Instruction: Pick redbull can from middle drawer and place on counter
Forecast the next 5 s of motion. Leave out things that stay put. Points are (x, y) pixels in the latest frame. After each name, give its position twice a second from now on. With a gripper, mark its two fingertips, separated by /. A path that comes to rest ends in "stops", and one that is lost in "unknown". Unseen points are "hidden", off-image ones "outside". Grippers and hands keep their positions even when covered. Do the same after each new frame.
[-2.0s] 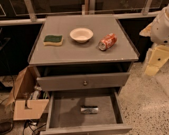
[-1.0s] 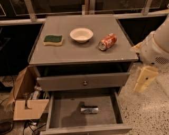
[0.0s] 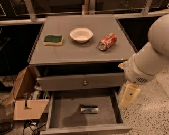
robot gripper: (122, 108)/(118, 66) (119, 111)/(116, 71) (116, 114)/(114, 77) (110, 118)/(110, 85) (108, 119)/(109, 87) (105, 121)/(106, 90) (104, 122)/(105, 91) (101, 122)/(102, 93) (98, 121)/(100, 93) (96, 119)/(98, 93) (93, 118)/(96, 93)

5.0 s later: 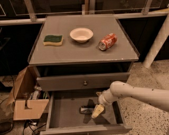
silver redbull can: (90, 110) (90, 110) (90, 110) (90, 110) (90, 110) (90, 110) (90, 110) (89, 111) (89, 111) (90, 113) (90, 115)
robot gripper: (93, 118)/(96, 93) (93, 119)/(96, 94) (93, 119)/(96, 95) (93, 119)/(96, 96) (91, 119)/(95, 97) (91, 118)/(94, 98) (91, 112)/(91, 104) (91, 111)/(91, 105) (90, 111)/(91, 106) (91, 110)/(91, 107) (91, 108)/(91, 107)

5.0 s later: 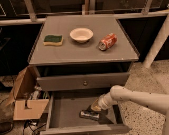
robot gripper: (91, 108)/(91, 107) (91, 108)/(91, 107) (91, 109)/(91, 107) (90, 118)/(94, 99) (89, 121)/(95, 98) (88, 122)/(95, 99) (88, 122)/(95, 99) (88, 122)/(95, 100) (88, 123)/(95, 101) (89, 123)/(94, 103) (89, 118)/(92, 106)

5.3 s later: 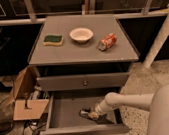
silver redbull can: (90, 115) (90, 114) (91, 112) (92, 112) (94, 111) (92, 107) (90, 103) (90, 101) (88, 98) (86, 93) (84, 89)
robot gripper: (89, 115)/(90, 109) (89, 115)/(90, 108) (90, 114)/(92, 107) (91, 113)/(94, 106) (92, 113)/(95, 105) (91, 109)/(92, 101) (89, 105)/(90, 97) (88, 103)/(90, 95) (87, 100)/(88, 92) (85, 96)/(86, 87) (84, 91)/(84, 83)

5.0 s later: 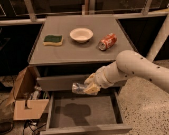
silver redbull can: (84, 89) (82, 82) (79, 76) (77, 64) (76, 59) (75, 54) (74, 51) (72, 50) (69, 50) (67, 50) (67, 52)
robot gripper: (84, 91)/(84, 83) (81, 85)/(81, 76) (78, 79)/(78, 69) (76, 67)/(76, 57) (76, 62)/(75, 52) (75, 56)/(74, 47) (74, 53)/(73, 44) (72, 52)/(71, 43) (69, 51)/(68, 43) (67, 52)/(66, 44) (67, 53)/(65, 45)

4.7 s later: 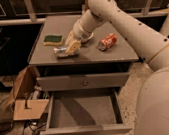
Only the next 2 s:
robot gripper: (66, 53)/(65, 45) (67, 53)/(65, 45) (67, 53)/(66, 45) (68, 55)/(66, 42) (71, 59)/(66, 35)

